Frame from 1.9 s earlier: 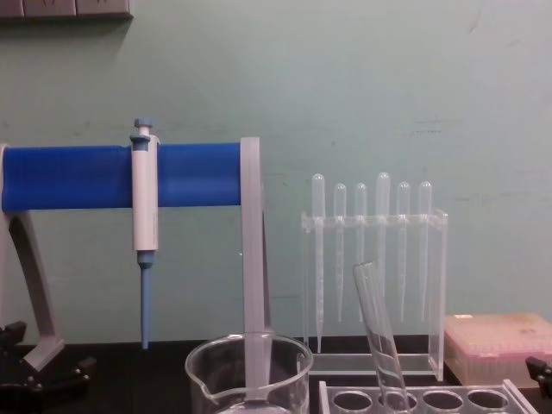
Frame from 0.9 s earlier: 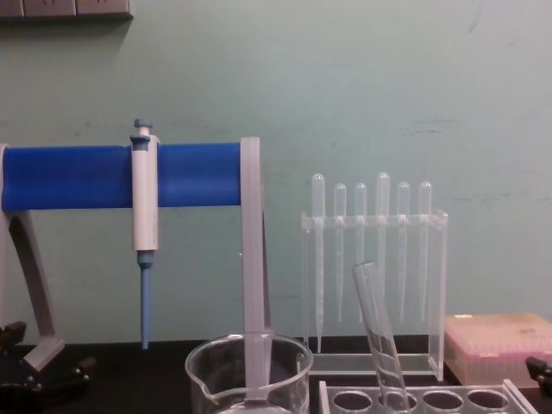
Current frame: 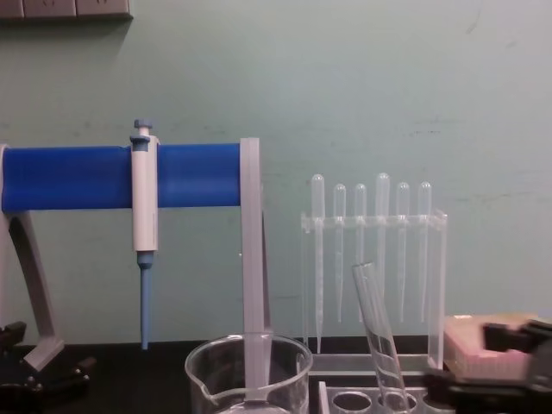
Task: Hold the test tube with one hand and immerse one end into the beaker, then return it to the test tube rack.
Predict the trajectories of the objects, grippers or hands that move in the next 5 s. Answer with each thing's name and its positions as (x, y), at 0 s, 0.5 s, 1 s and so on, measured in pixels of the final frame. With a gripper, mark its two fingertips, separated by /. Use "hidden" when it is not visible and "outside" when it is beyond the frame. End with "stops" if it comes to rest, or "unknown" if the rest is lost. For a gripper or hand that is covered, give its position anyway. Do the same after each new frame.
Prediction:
glass test tube: (388, 371) (388, 371) (388, 371) (389, 368) (401, 307) (411, 250) stops
right gripper: (429, 386)/(487, 336) (336, 361)/(393, 321) (333, 345)/(377, 320) (343, 328)/(371, 314) (365, 253)/(388, 247) (379, 186)/(403, 183) stops

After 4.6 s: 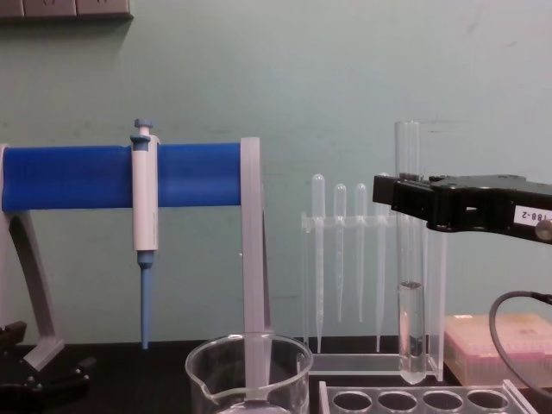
glass test tube: (410, 253) (410, 253) (410, 253) (410, 253) (395, 257) (323, 281) (250, 305) (251, 332) (253, 359) stops
right gripper: (378, 189)/(402, 186) (378, 189)/(402, 186) (378, 189)/(402, 186) (378, 189)/(402, 186) (363, 195)/(387, 192) (289, 224)/(313, 220) (215, 253)/(239, 248) (217, 282)/(241, 276) (219, 312)/(244, 304) stops

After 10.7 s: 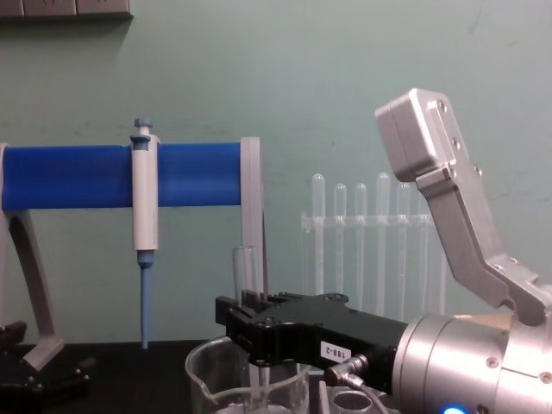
glass test tube: (253, 356) (253, 356) (253, 356) (253, 356) (253, 356) (253, 356) (253, 356) (253, 356) (253, 356) (253, 356) (261, 300)
right gripper: (220, 310)/(245, 302) (220, 310)/(245, 302) (220, 310)/(245, 302) (220, 310)/(245, 302) (220, 310)/(245, 302) (220, 310)/(245, 302) (220, 310)/(245, 302) (220, 310)/(245, 302) (220, 310)/(245, 302) (220, 310)/(245, 302) (229, 248)/(254, 243)

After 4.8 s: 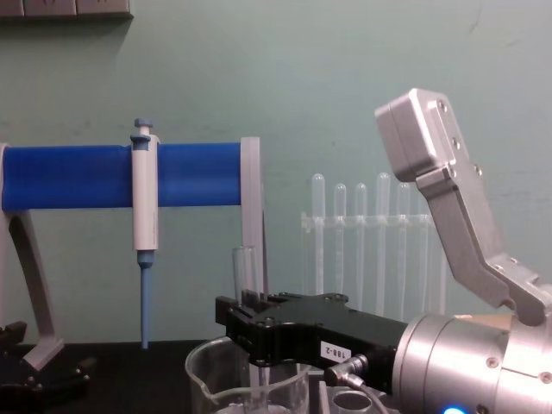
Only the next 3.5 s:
glass test tube: (253, 356) (277, 187) (401, 212) (413, 301) (400, 322) (391, 353) (387, 371) (387, 371)
right gripper: (220, 310)/(245, 302) (246, 124)/(271, 125) (370, 145)/(395, 144) (383, 241)/(407, 237) (368, 267)/(392, 262) (355, 306)/(378, 297) (355, 347)/(393, 328) (461, 368)/(498, 327)

